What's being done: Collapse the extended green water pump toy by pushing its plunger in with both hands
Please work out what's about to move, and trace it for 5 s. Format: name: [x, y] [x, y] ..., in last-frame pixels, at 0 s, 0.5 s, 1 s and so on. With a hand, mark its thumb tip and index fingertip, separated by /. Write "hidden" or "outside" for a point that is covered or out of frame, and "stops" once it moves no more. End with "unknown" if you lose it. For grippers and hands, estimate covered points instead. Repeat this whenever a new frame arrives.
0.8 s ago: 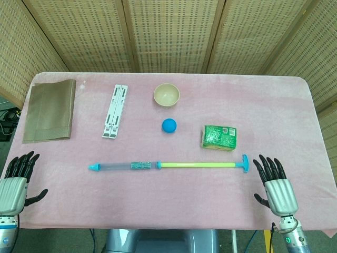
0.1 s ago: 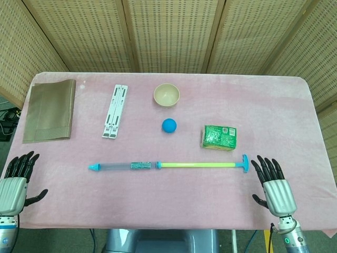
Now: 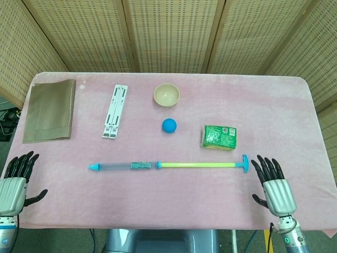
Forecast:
green water pump toy: [168, 165] [168, 165] [168, 165] [168, 165] [169, 165] [169, 166] [167, 165] [162, 163] stops
left robot hand: [46, 190]/[38, 154] [45, 190]/[37, 153] [45, 189]/[35, 153] [45, 189]/[36, 153] [46, 189]/[37, 153] [46, 189]/[37, 153] [47, 189]/[38, 153] [47, 187]/[40, 154] [50, 177]/[47, 158] [66, 173]/[65, 159] [82, 172]/[83, 160]
right robot hand: [253, 195]/[251, 160] [243, 182]/[242, 161] [235, 172]/[234, 161] [233, 169]/[231, 160] [236, 168]/[235, 161] [239, 168]/[239, 162] [237, 166]/[237, 161] [234, 160]/[233, 155] [236, 158]/[235, 152] stops

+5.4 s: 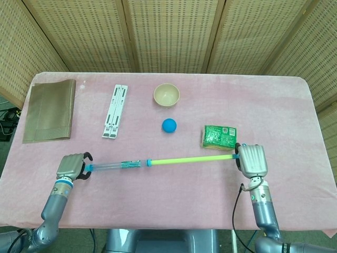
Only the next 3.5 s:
green water pump toy: [164, 162] [165, 162] [164, 160] [161, 163] [157, 167] [156, 169] [160, 182] [166, 198]
left robot hand: [90, 172]/[92, 160] [93, 172]/[95, 165] [95, 169]/[97, 161] [102, 169]/[104, 160] [107, 169]/[110, 160] [110, 170]/[113, 162] [109, 172]/[112, 154] [107, 176]/[110, 144]
right robot hand: [237, 159]/[236, 154] [237, 159]/[236, 153] [233, 159]/[231, 154] [220, 164]/[219, 159] [209, 171]/[208, 165] [202, 174]/[201, 168] [205, 174]/[203, 163] [211, 173]/[208, 155]

